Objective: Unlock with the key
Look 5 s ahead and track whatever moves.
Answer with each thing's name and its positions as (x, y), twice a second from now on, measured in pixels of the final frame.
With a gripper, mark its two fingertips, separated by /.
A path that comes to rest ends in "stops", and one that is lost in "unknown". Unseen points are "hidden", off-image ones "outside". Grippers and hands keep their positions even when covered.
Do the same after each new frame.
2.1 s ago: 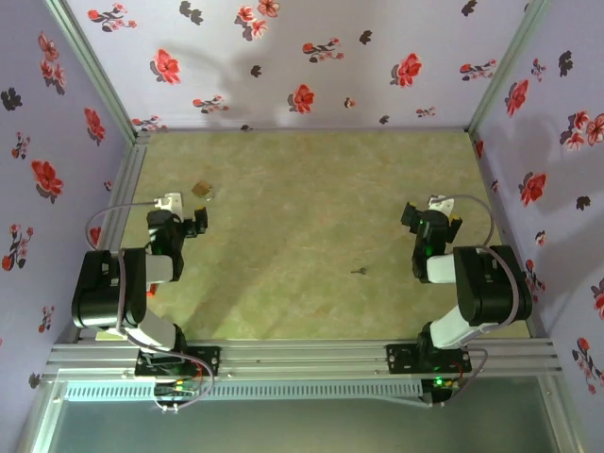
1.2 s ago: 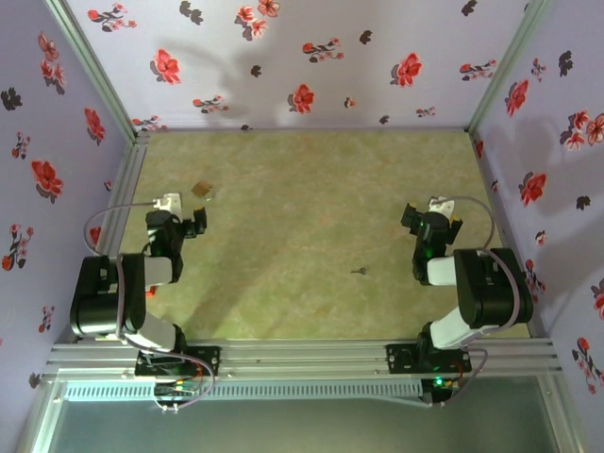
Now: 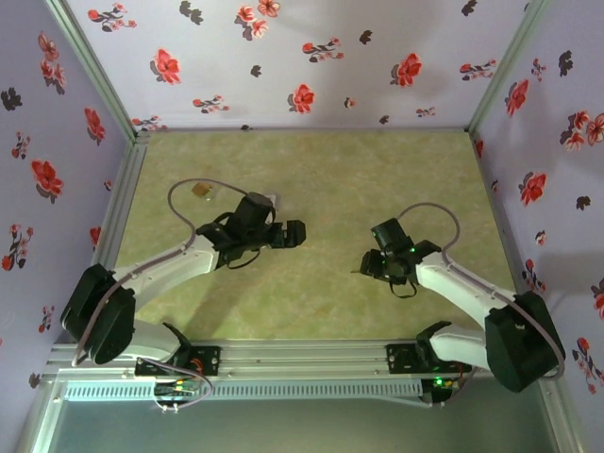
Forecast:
small metal key: (360, 271) (360, 271) (360, 271) (360, 260) (358, 221) (364, 215) (364, 214) (364, 215) (363, 215) (354, 210) (353, 210)
robot's left gripper: (273, 232)/(301, 231) (280, 237)/(307, 235) (283, 241)/(309, 239) (314, 238)/(335, 230) (336, 222)/(344, 203) (350, 221)/(355, 198) (360, 219)/(363, 199) (363, 210)/(363, 204) (363, 208)/(363, 208) (356, 196)/(356, 196) (359, 199)/(359, 198)
robot's right gripper: (368, 267)/(383, 272) (365, 265)/(375, 269) (367, 267)/(367, 267) (364, 241)/(364, 241) (365, 212)/(365, 212) (370, 211)/(370, 211) (369, 209)/(369, 209) (369, 213)/(369, 213) (370, 215)/(370, 215) (358, 211)/(363, 219) (348, 215)/(349, 220)

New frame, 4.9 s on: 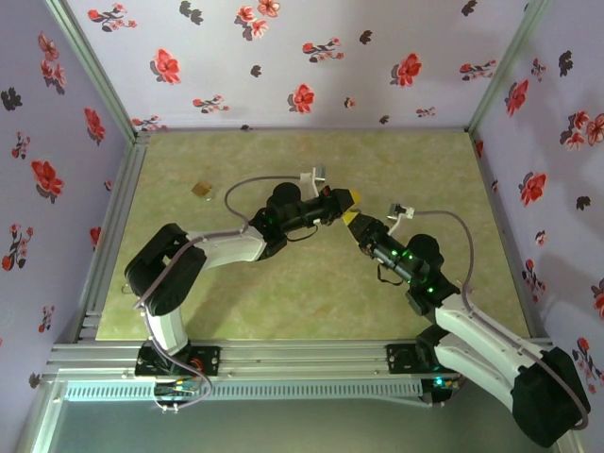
small metal key: (353, 210) (353, 213) (353, 214) (352, 214) (349, 219) (349, 227) stops
brass padlock: (203, 191) (203, 191) (203, 191) (203, 191) (203, 191) hidden (203, 191) (203, 191) (203, 191) (210, 195) (216, 200)
robot's left gripper: (360, 197)/(360, 197) (357, 201)/(357, 201) (357, 204)/(357, 204) (357, 205)/(357, 205) (352, 208)/(356, 205) (247, 182)/(267, 168) (190, 200)/(211, 185) (191, 198)/(210, 184) (193, 194)/(210, 180) (194, 195)/(210, 187) (208, 197)/(221, 195)
robot's right gripper: (346, 215)/(348, 220) (351, 217)/(352, 222) (355, 215)/(356, 219) (352, 216)/(352, 217) (352, 219)/(352, 219) (355, 227)/(355, 227) stops

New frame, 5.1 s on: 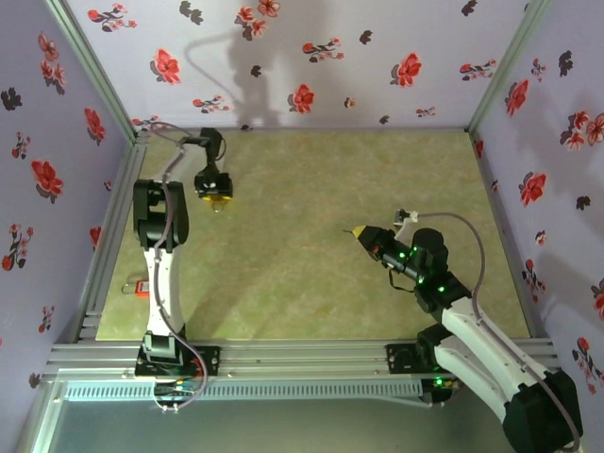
small metal key: (351, 231) (352, 233) (354, 246) (343, 252) (342, 249) (341, 249) (340, 247) (339, 246) (336, 248) (333, 249) (329, 250)
brass padlock: (217, 201) (253, 223) (284, 240) (307, 250) (315, 251) (316, 251) (317, 252) (317, 252) (316, 254) (313, 255) (308, 257)
robot's left gripper: (213, 199)/(226, 198) (256, 219)/(266, 225) (286, 223)/(291, 236) (314, 238)/(312, 254) (322, 237)/(321, 253) (324, 236)/(323, 253) (325, 237)/(324, 254) (325, 238)/(324, 255) (324, 240)/(323, 256) (319, 243)/(319, 259) (313, 243)/(313, 259)
robot's right gripper: (356, 230)/(356, 230) (357, 231)/(357, 231) (358, 243)/(358, 243) (348, 247)/(348, 247) (346, 245)/(346, 245) (344, 246)/(344, 246) (342, 244)/(342, 244) (341, 243)/(341, 243) (338, 244)/(338, 244) (333, 246)/(333, 246) (326, 246)/(326, 246)

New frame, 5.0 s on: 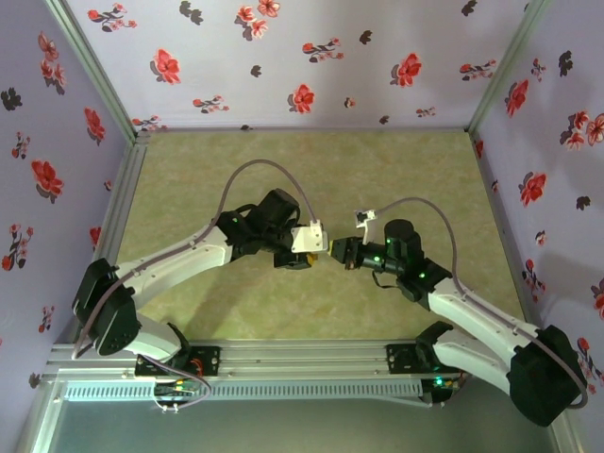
small metal key: (329, 250) (330, 248) (336, 252) (360, 262) (364, 265) (369, 266) (373, 269) (373, 272) stops
brass padlock: (308, 257) (310, 255) (312, 261) (298, 275) (282, 280) stops
robot's left gripper: (313, 243)/(313, 259) (314, 242)/(316, 257) (320, 249)/(321, 264) (305, 263)/(302, 277) (291, 273)/(286, 286) (291, 268)/(283, 289) (281, 270)/(283, 272) (271, 285)/(272, 286) (276, 271)/(277, 272) (276, 269)/(276, 269) (271, 268)/(284, 269)
robot's right gripper: (326, 246)/(326, 246) (326, 242)/(326, 242) (336, 248)/(336, 248) (361, 258)/(361, 258) (368, 260)/(368, 260) (371, 259)/(371, 259) (374, 265)/(374, 265) (375, 267)/(375, 267) (376, 269)/(376, 269) stops

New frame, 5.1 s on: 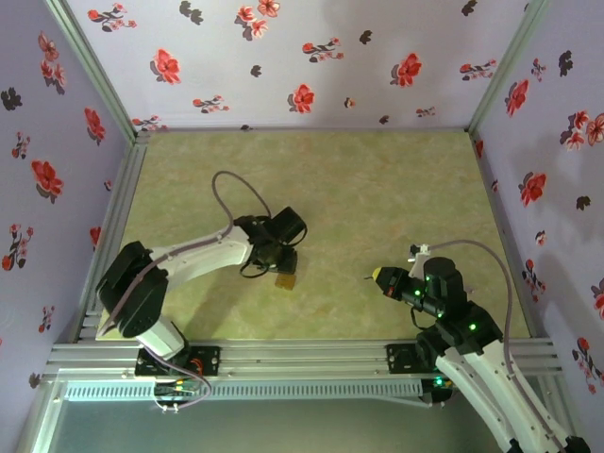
small metal key: (372, 277) (372, 277) (373, 279) (373, 280) (373, 281) (372, 282) (371, 281) (369, 278) (367, 273) (363, 232) (359, 204)
brass padlock: (286, 278) (286, 278) (286, 278) (286, 278) (285, 278) (282, 278) (276, 277) (270, 277) hidden (326, 182) (329, 182)
robot's left gripper: (274, 264)/(289, 266) (283, 272)/(297, 276) (281, 274)/(295, 279) (280, 277)/(294, 281) (277, 280)/(293, 284) (279, 280)/(291, 283) (271, 278)/(281, 279) (269, 279)/(270, 279) (273, 275)/(276, 275) (320, 191)/(322, 189) (334, 180)/(334, 178)
robot's right gripper: (376, 272)/(376, 272) (376, 272)/(376, 272) (377, 274)/(377, 274) (377, 274)/(377, 274) (377, 275)/(377, 275) (376, 277)/(376, 277) (375, 277)/(375, 277) (374, 274)/(374, 274) (370, 270)/(370, 270) (371, 221)/(371, 221) (370, 196)/(370, 196)

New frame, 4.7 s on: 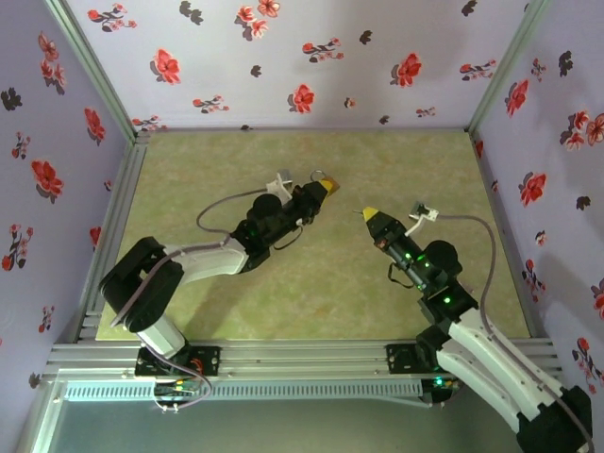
small metal key: (361, 212) (358, 200) (354, 193) (348, 193) (352, 191) (351, 191) (352, 182) (353, 173) (354, 164) (349, 169) (344, 174)
brass padlock: (326, 182) (331, 182) (333, 181) (330, 179) (333, 179) (334, 179) (336, 170) (337, 160) (339, 150) (336, 155) (333, 161)
robot's left gripper: (329, 187)/(330, 185) (334, 181)/(334, 179) (336, 184)/(336, 182) (335, 182)/(335, 180) (337, 184)/(337, 182) (339, 183)/(339, 182) (343, 174)/(343, 172) (346, 167)/(346, 165) (346, 156)/(346, 155) (340, 171)/(340, 170) (338, 170)/(339, 170)
robot's right gripper: (367, 210)/(367, 210) (370, 193)/(370, 193) (360, 191)/(360, 191) (354, 191)/(354, 191) (359, 189)/(359, 189) (357, 190)/(357, 190) (358, 181)/(358, 181) (360, 174)/(360, 174) (357, 165)/(357, 165) (345, 174)/(345, 174) (344, 174)/(344, 174)

